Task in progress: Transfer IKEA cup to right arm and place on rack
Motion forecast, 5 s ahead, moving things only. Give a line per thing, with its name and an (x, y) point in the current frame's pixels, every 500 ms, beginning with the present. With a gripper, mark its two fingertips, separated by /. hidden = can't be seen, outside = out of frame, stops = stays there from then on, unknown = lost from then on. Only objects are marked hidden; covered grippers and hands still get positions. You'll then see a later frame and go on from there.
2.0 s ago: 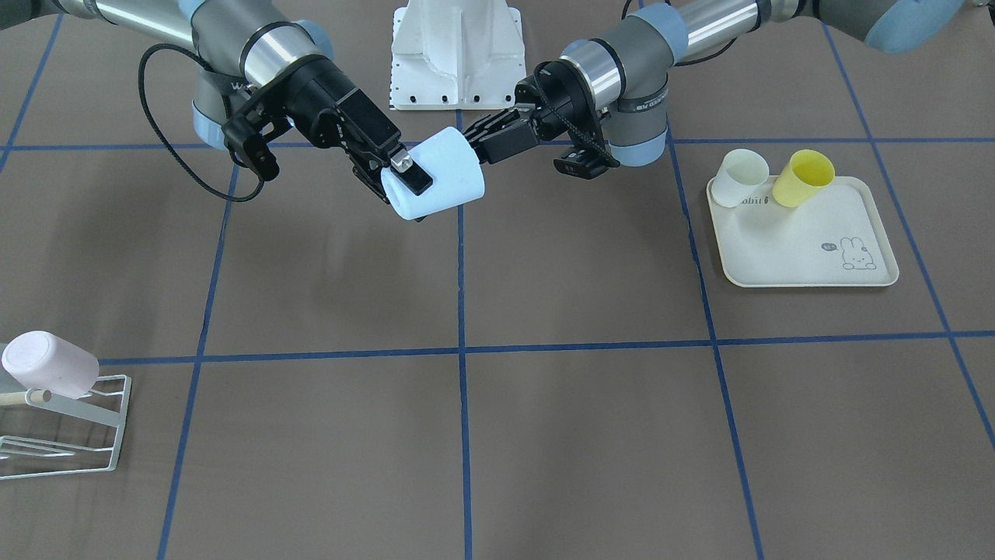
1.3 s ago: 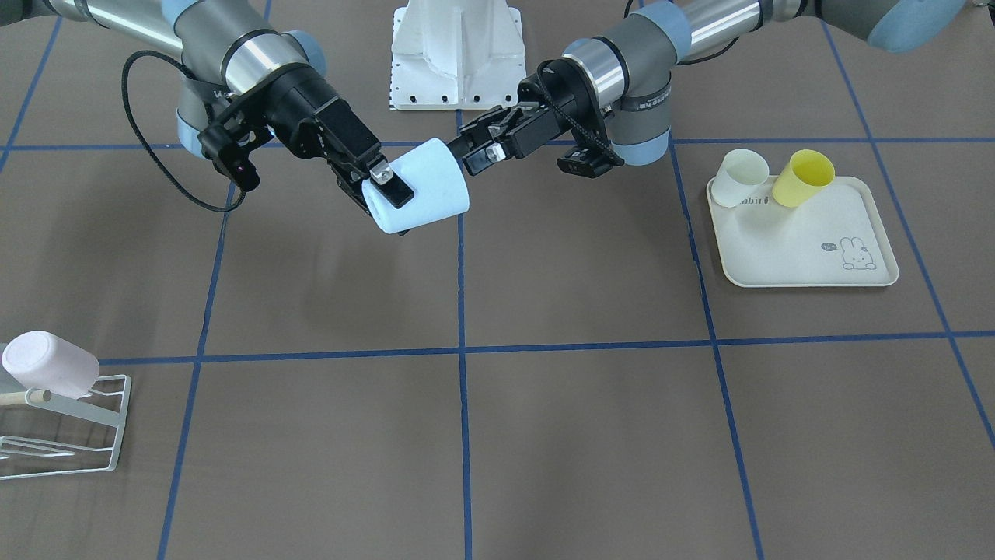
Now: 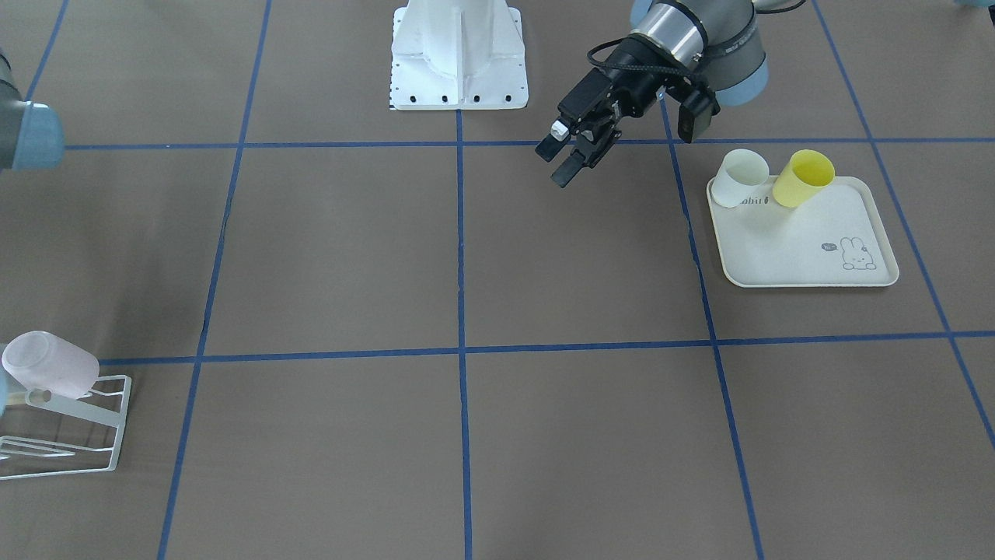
robot's left gripper: (553, 182)/(539, 156) (577, 185)/(559, 160) (578, 187)/(559, 163) (578, 187)/(559, 163) (578, 187)/(559, 163) (578, 187)/(560, 163) (577, 185)/(559, 160) (604, 176)/(580, 151) (746, 195)/(702, 172) (851, 181)/(799, 159) (883, 185)/(831, 165)
robot's right gripper: outside outside outside outside outside outside outside outside outside (28, 331)/outside (176, 288)/(141, 307)

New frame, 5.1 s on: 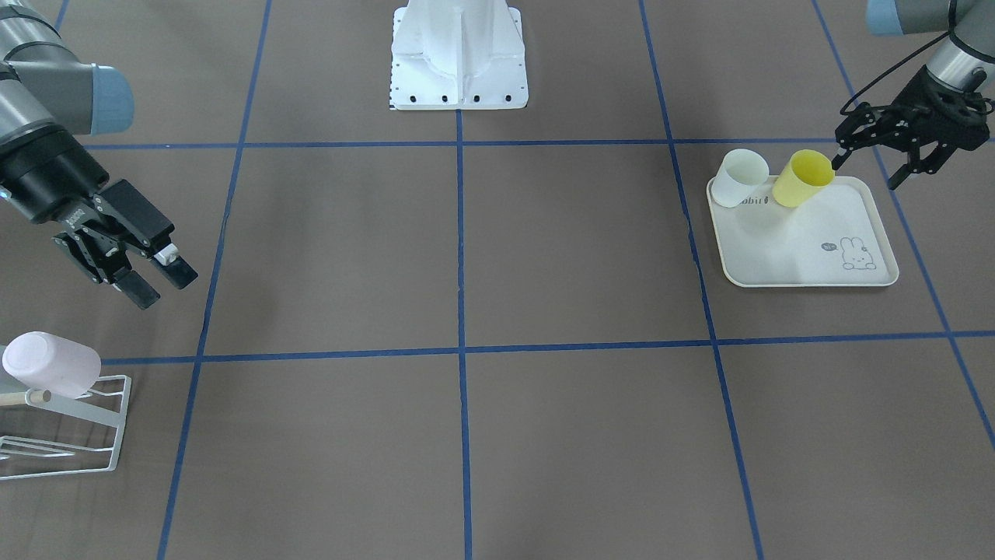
yellow cup: (802, 177) (802, 177) (802, 177) (808, 179) (844, 190) (865, 210) (817, 269) (744, 288) (644, 262) (558, 237) (518, 216)
robot's left gripper: (887, 187)/(834, 169) (887, 191)/(837, 175) (864, 189)/(816, 171) (840, 188)/(816, 178) (845, 176)/(844, 176) (911, 209)/(910, 209) (903, 270)/(902, 270) (701, 291)/(700, 291) (591, 255)/(591, 255) (577, 224)/(578, 224) (528, 203)/(528, 203)
robot's right gripper: (190, 285)/(156, 304) (206, 281)/(171, 300) (203, 282)/(168, 300) (202, 282)/(167, 300) (203, 281)/(168, 299) (204, 281)/(169, 300) (213, 281)/(178, 300) (262, 279)/(229, 297) (377, 237)/(353, 261) (427, 188)/(411, 222) (435, 182)/(421, 217)

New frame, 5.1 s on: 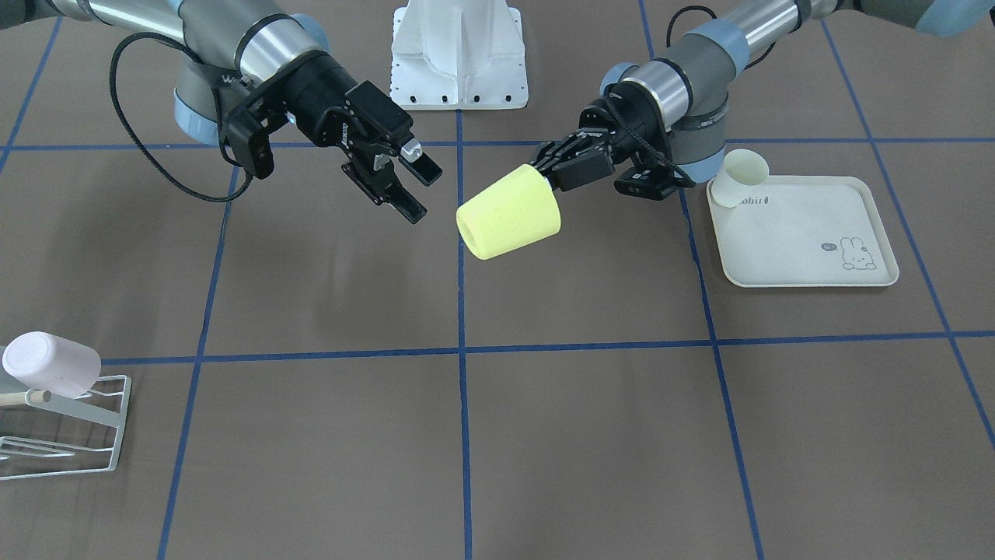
yellow cup: (510, 212) (479, 198) (448, 185) (445, 186) (445, 185) (446, 184) (450, 189) (361, 234) (273, 279) hidden hidden
robot's left gripper: (511, 199)/(512, 199) (473, 183)/(474, 183) (454, 173)/(455, 173) (452, 174)/(452, 174) (450, 172)/(450, 172) (444, 169)/(455, 170) (446, 160)/(472, 160) (463, 152)/(489, 145) (547, 170)/(574, 151) (660, 206)/(675, 181) (717, 218)/(725, 190)
robot's right gripper: (437, 182)/(423, 217) (438, 184)/(424, 219) (440, 183)/(425, 219) (443, 182)/(429, 216) (445, 182)/(431, 216) (451, 192)/(442, 216) (456, 195)/(447, 220) (408, 223)/(402, 247) (295, 280)/(288, 301) (129, 374)/(103, 382) outside

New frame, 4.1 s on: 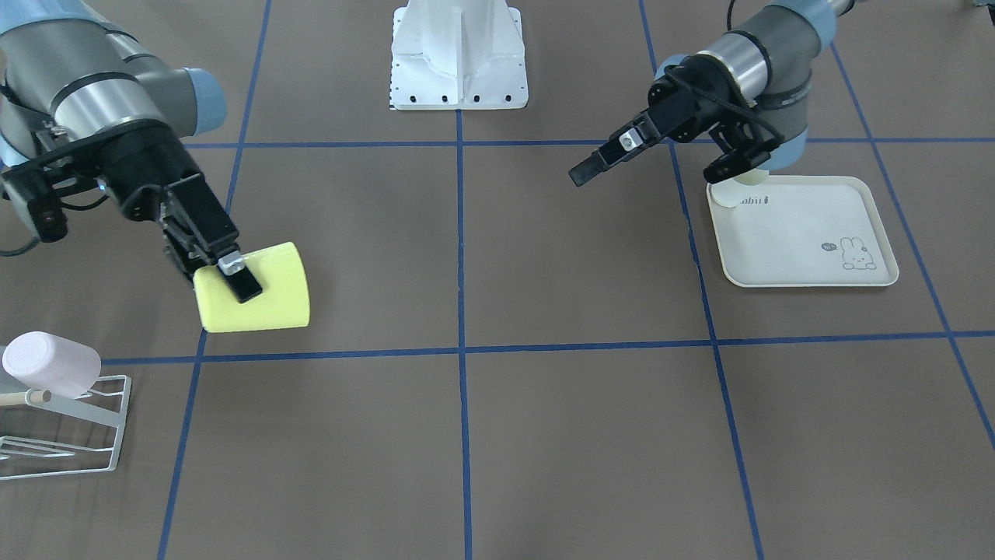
yellow cup: (253, 289) hidden hidden hidden hidden hidden hidden hidden hidden hidden (0, 462)
robot's left gripper: (571, 178)/(596, 158) (682, 211)/(694, 185) (719, 217)/(727, 189) (724, 216)/(731, 188) (724, 216)/(732, 189) (725, 217)/(733, 190) (727, 216)/(735, 191) (727, 216)/(734, 190) (723, 211)/(730, 184) stops
robot's right gripper: (260, 297)/(251, 317) (95, 395)/(61, 399) outside outside outside outside outside outside outside outside outside

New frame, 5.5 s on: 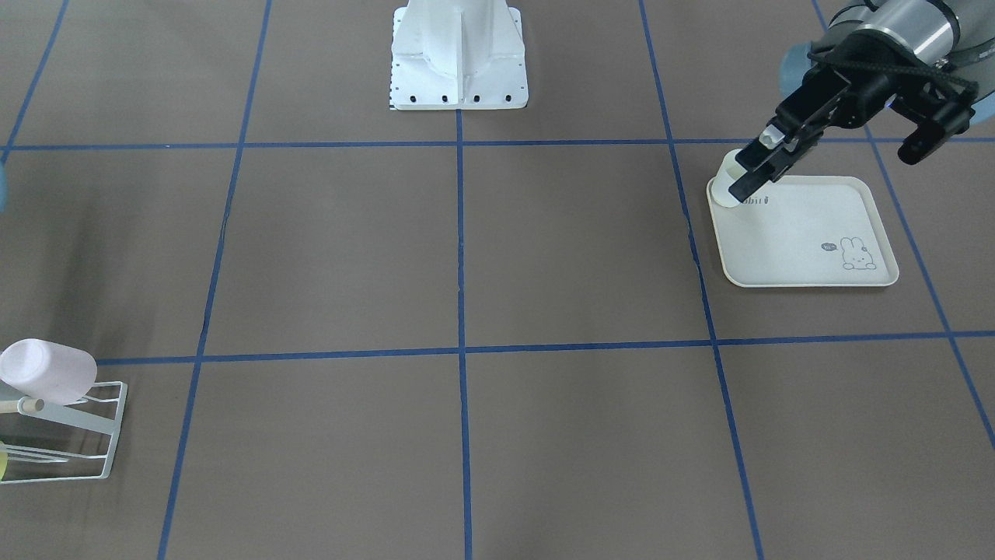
robot's left gripper: (735, 196)/(742, 165) (799, 183)/(792, 153) (830, 172)/(807, 150) (789, 164)/(759, 148) (773, 168)/(739, 161) (781, 172)/(745, 167) (778, 173)/(746, 168) (775, 175)/(748, 172) (765, 176)/(751, 175) (759, 176)/(758, 176) (781, 163)/(780, 163)
robot's right gripper: outside outside outside (59, 268)/outside (80, 268)/(16, 290) stops

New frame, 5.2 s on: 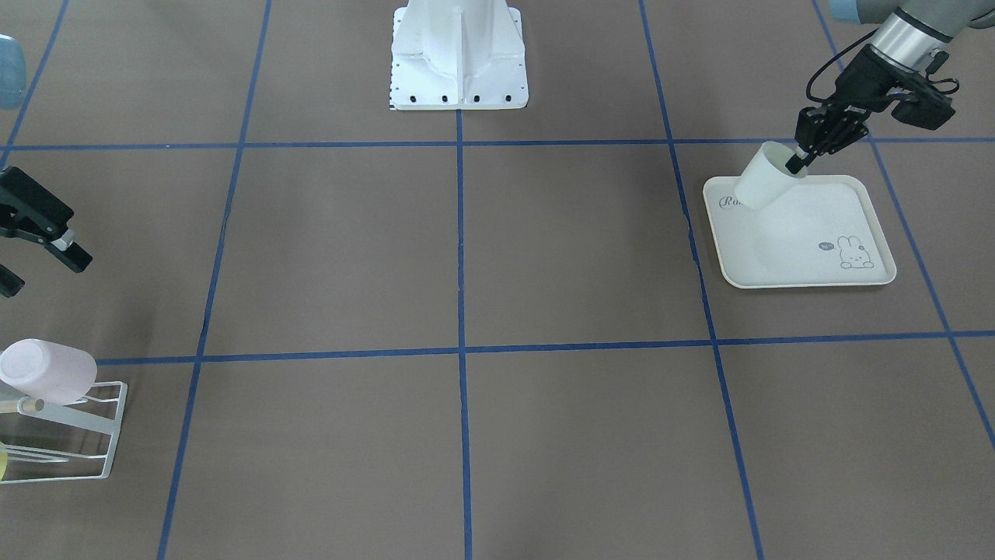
white cup: (768, 174) (749, 219) (730, 265) (680, 262) (620, 242) (566, 218) (513, 194) (489, 182) (473, 174) (461, 167) (464, 163)
robot's left gripper: (790, 172)/(789, 172) (773, 222)/(773, 222) (747, 254)/(747, 254) (687, 267)/(687, 267) (611, 232)/(611, 232) (578, 212)/(579, 212) (511, 184)/(512, 184) (485, 172)/(486, 172) (471, 163)/(471, 163) (463, 159)/(463, 159) (460, 157)/(464, 157)
robot's right gripper: (87, 267)/(24, 290) (139, 276)/(80, 295) (284, 269)/(235, 288) (351, 226)/(322, 253) (391, 182)/(373, 219) (454, 153)/(435, 193) (474, 158)/(454, 198) (468, 168)/(451, 206) (467, 170)/(450, 207) (468, 171)/(452, 207) (468, 181)/(457, 208)

